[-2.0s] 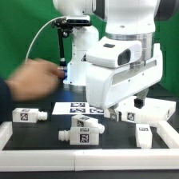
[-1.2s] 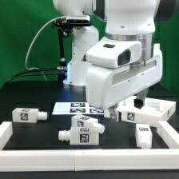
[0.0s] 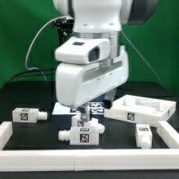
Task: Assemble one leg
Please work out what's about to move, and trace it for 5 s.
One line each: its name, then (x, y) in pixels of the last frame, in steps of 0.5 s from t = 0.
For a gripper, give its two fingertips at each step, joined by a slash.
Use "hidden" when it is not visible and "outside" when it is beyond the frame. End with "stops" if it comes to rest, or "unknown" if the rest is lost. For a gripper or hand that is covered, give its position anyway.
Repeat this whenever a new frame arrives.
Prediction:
white table leg with tags: (81, 136) (81, 136) (81, 136) (81, 136) (73, 136) (54, 135) (34, 135) stops
white table leg with tags: (87, 124) (87, 124) (87, 124) (87, 124) (87, 124) (87, 124) (87, 124) (87, 124) (87, 124) (87, 124) (83, 123)
gripper: (87, 120)/(104, 110) (85, 123)/(101, 113) (73, 134)/(86, 123) (74, 141)/(87, 129) (78, 138)/(83, 132) (42, 136)/(48, 131) (26, 137)/(37, 129) (45, 116)/(63, 108) (83, 123)/(99, 116) (78, 132)/(94, 123) (82, 129)/(89, 125)

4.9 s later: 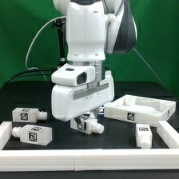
white table leg with tags: (86, 124) (72, 118) (70, 118) stops
white table leg with tags: (144, 136) (144, 136) (144, 136) (144, 136) (144, 136) (144, 136) (144, 136) (144, 136) (143, 135) (134, 121) (120, 102)
gripper: (83, 129)/(90, 126) (67, 122)/(75, 119) (64, 123)/(75, 118) (71, 112)/(93, 106) (109, 116)/(139, 115) (112, 118)/(141, 117) (118, 127)/(149, 129) (130, 135)/(161, 137) (135, 137)/(154, 139) (124, 113)/(136, 113) (117, 105)/(128, 105)

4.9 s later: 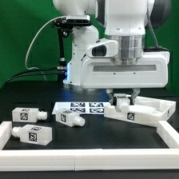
white table leg with tags: (122, 103) (112, 97) (101, 97) (91, 105) (86, 111) (84, 112) stops
white square tabletop: (140, 110) (140, 110) (140, 110) (140, 110) (140, 110) (141, 111) (142, 111) (142, 111) (142, 111) (142, 111) (134, 96)
gripper: (117, 105)/(128, 105) (109, 100)/(120, 99) (98, 98)/(109, 97) (81, 107)/(91, 106) (80, 113)/(90, 112) (80, 103)/(102, 101) (102, 95)/(125, 95) (103, 96)/(125, 98) (107, 105)/(127, 108) (112, 106)/(123, 108) (108, 96)/(110, 96)

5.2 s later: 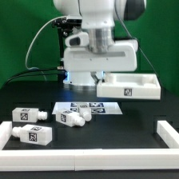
white square tabletop: (129, 86) (125, 88) (123, 91) (122, 96) (121, 102) (121, 108) (127, 124) (126, 125) (131, 135) (132, 137) (132, 137)
gripper: (100, 85)/(102, 85) (101, 83)/(103, 83) (87, 91)/(89, 91) (89, 92)/(91, 92) (84, 102)/(86, 102) (84, 104)/(86, 104) (88, 119)/(90, 120) (88, 122)/(91, 122) (93, 138)/(95, 138) (92, 142)/(95, 142) (83, 130)/(99, 131)

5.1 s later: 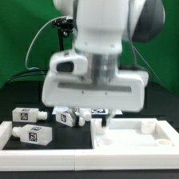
white table leg with tags: (34, 135) (34, 135) (34, 135) (34, 135) (34, 135) (34, 135) (34, 135) (34, 135) (34, 135) (35, 133) (46, 112)
gripper: (77, 121)/(99, 122) (64, 111)/(93, 109) (39, 114)/(62, 108) (34, 121)/(51, 113) (36, 135)/(53, 126) (46, 137)/(63, 127) (35, 131)/(53, 121) (28, 131)/(47, 122) (29, 139)/(48, 131) (31, 138)/(46, 132) (42, 121)/(51, 117)

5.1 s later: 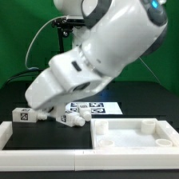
white table leg with tags: (49, 107) (77, 95) (89, 94) (101, 93) (113, 92) (111, 96) (123, 97) (146, 97) (151, 102) (157, 106) (162, 111)
gripper: (47, 112)/(56, 109) (73, 98)/(84, 97) (82, 95)/(93, 95) (109, 89)/(122, 89) (108, 88)/(122, 88) (104, 84)/(118, 87) (113, 94)/(127, 94) (134, 91)/(148, 90) (150, 97)/(164, 94) (158, 100)/(171, 98) (157, 107)/(170, 105)

